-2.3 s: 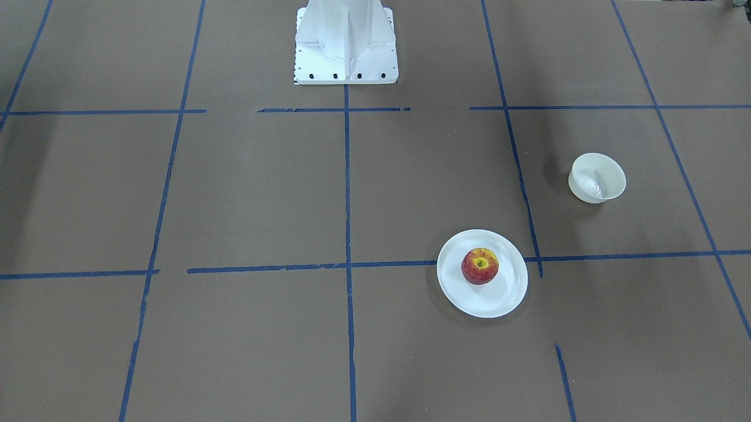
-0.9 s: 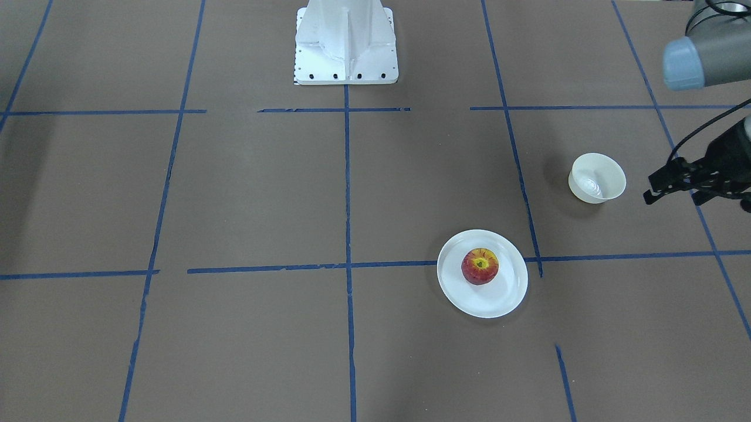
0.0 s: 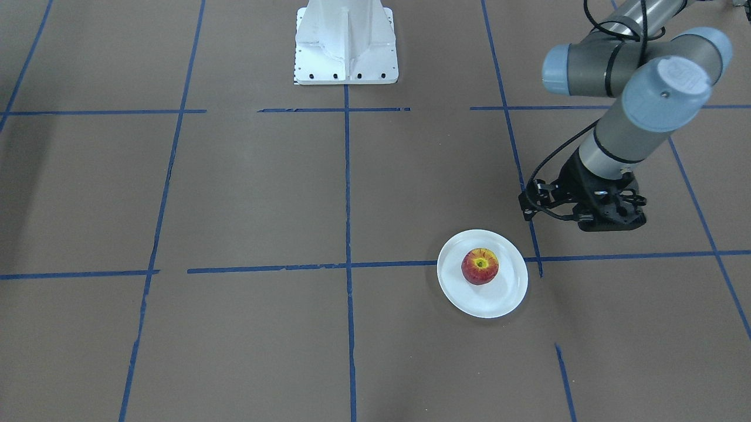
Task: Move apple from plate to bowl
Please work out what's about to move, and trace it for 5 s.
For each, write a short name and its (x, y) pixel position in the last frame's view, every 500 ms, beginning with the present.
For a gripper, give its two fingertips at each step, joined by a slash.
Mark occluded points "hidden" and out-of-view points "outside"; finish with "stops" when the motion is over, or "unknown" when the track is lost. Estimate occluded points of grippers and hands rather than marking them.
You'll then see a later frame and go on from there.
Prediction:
red apple: (480, 266) (480, 266) (480, 266) (480, 266) (480, 266) (501, 251) (532, 229) (563, 206) (578, 193) (591, 181) (605, 169)
robot's left gripper: (574, 218)/(527, 220) (529, 240)/(484, 244) (515, 265)/(471, 270) (505, 267)/(462, 272) (497, 268)/(456, 273) (494, 271)/(460, 276) (520, 264)/(485, 267) (574, 213)/(538, 212) (619, 179)/(588, 178) (627, 178)/(598, 179) (617, 176)/(589, 177)

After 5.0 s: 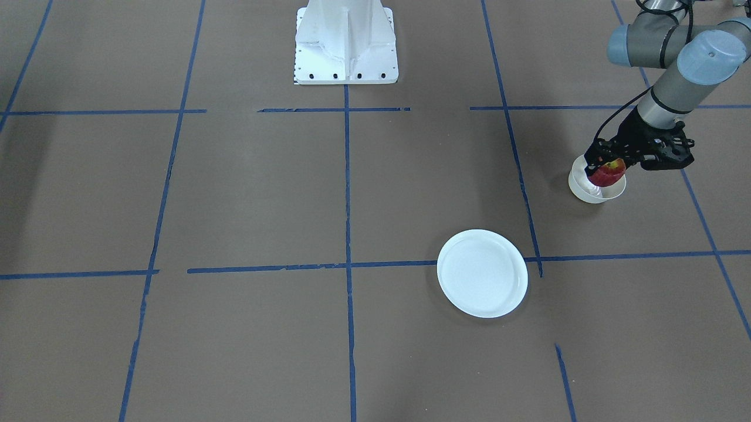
robot's left gripper: (616, 176)/(588, 177) (608, 175)/(581, 176) (613, 173)/(577, 174) (609, 162)/(573, 159) (656, 168)/(615, 157) (745, 179)/(693, 168) outside outside outside outside outside

